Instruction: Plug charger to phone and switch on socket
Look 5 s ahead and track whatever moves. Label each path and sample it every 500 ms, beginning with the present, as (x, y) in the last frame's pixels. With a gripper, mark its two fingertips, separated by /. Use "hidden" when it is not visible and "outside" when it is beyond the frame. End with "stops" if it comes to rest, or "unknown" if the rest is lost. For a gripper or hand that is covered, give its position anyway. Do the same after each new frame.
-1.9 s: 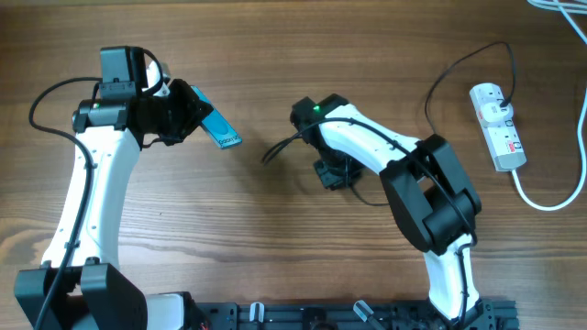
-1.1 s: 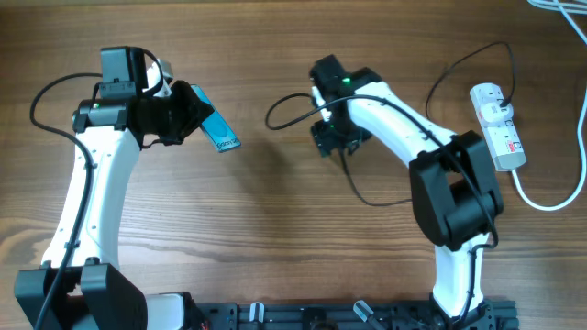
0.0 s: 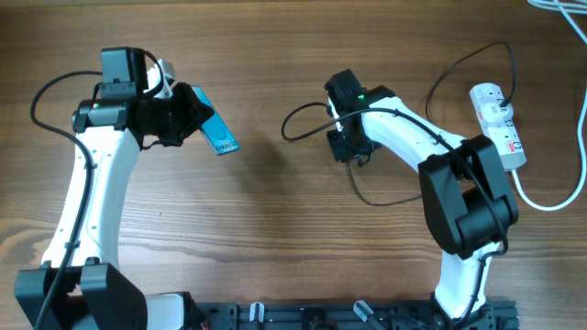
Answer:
blue-screen Galaxy phone: (212, 118) (212, 118) (212, 117) (214, 107) (223, 84) (248, 69) (250, 62) (252, 57) stops
black charger cable: (432, 128) (432, 128) (431, 129) (428, 131) (419, 136) (406, 136) (400, 132) (396, 128) stops
robot's left gripper: (210, 113)/(211, 112) (210, 113)/(211, 112) (209, 108)/(210, 107) (218, 102)/(219, 101) (229, 74)/(230, 74) (257, 54)/(257, 54) (260, 42)/(260, 41) stops
robot's right gripper: (344, 155)/(354, 152) (344, 153)/(349, 151) (336, 147)/(337, 146) (326, 158)/(327, 157) (319, 161)/(319, 161) (285, 149)/(285, 148) (277, 130)/(277, 129) (276, 129)/(276, 129) (276, 129)/(276, 129) (276, 128)/(276, 128) (271, 123)/(271, 123)

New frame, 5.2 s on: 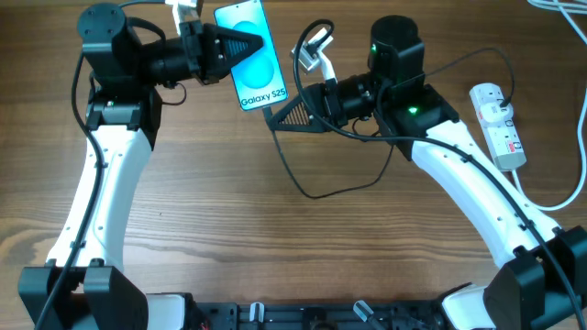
blue-screen Galaxy phone: (251, 55) (264, 70) (276, 83) (276, 82) (292, 80) (307, 96) (318, 131) (318, 136) stops
black charger cable: (396, 129) (396, 135) (395, 138) (395, 138) (398, 136) (405, 137) (415, 141) stops
robot's left gripper: (263, 45)/(263, 45) (290, 75)/(289, 75) (288, 74)/(288, 74) (288, 73)/(288, 74) (274, 64)/(274, 68) (235, 50)/(235, 51) stops
robot's right gripper: (270, 123)/(270, 123) (268, 103)/(272, 105) (270, 109)/(271, 106) (271, 109)/(271, 108) (272, 107)/(272, 107) (306, 115)/(306, 116) (314, 147)/(315, 147) (314, 151)/(315, 151) (314, 150)/(316, 151) (311, 149)/(320, 153) (307, 147)/(324, 153)

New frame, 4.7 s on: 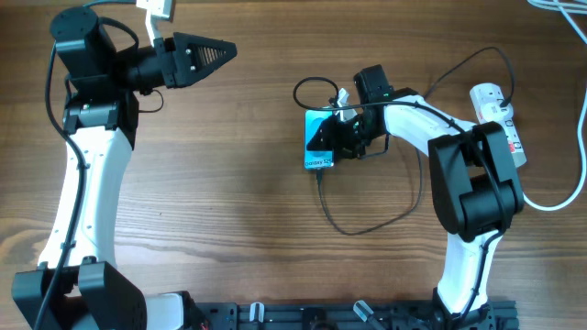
robot's right gripper: (309, 148)/(321, 153) (307, 146)/(324, 153) (305, 140)/(335, 153) (331, 142)/(369, 148) (378, 135)/(424, 136) (446, 128)/(493, 141) (509, 121)/(551, 148) (546, 83)/outside (520, 114)/(558, 140) (514, 122)/(551, 147) (513, 113)/(549, 139)

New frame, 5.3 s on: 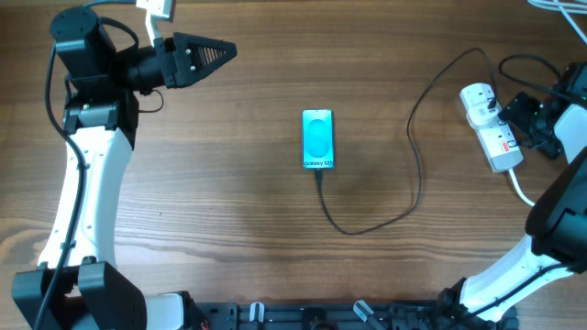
robot's right gripper: (507, 115)/(541, 142) (503, 122)/(537, 150) (504, 123)/(538, 151) (511, 120)/(540, 151) (506, 122)/(536, 151) (506, 123)/(537, 151) (506, 122)/(537, 149) (502, 123)/(534, 149) (499, 127)/(531, 153) (495, 134)/(520, 156) (438, 146)/(438, 146)

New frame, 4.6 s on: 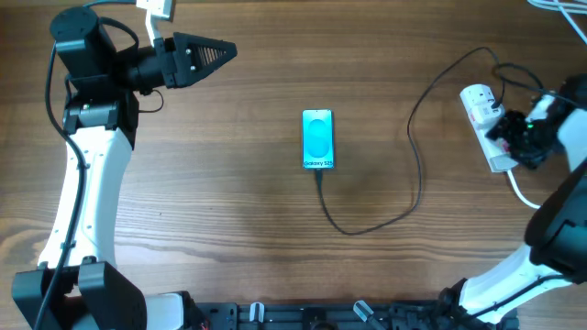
robot's left gripper: (235, 50)/(235, 51) (235, 50)/(235, 51) (235, 50)/(235, 51) (235, 50)/(235, 51) (235, 50)/(235, 51) (235, 50)/(235, 51) (235, 50)/(235, 51) (235, 50)/(235, 51) (233, 49)/(233, 55) (232, 51)/(237, 66) (232, 88)/(261, 111)
robot's right gripper: (486, 135)/(510, 154) (437, 145)/(437, 146) (445, 133)/(464, 139) (454, 122)/(476, 128) (457, 126)/(480, 133) (453, 90)/(495, 102) stops

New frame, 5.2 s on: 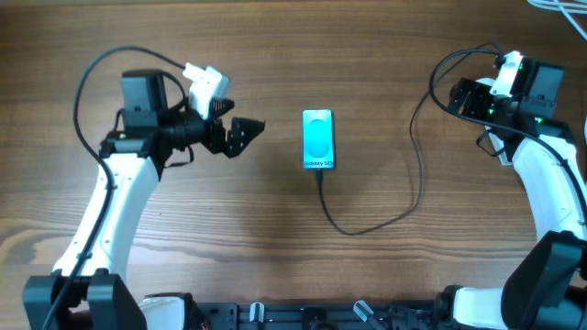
robot's left gripper: (235, 105)/(263, 127) (239, 141)/(266, 161) (240, 149)/(267, 172) (223, 129)/(259, 136) (217, 168)/(252, 172) (205, 178)/(241, 180) (201, 189)/(238, 191) (186, 175)/(229, 183) (178, 172)/(224, 180) stops

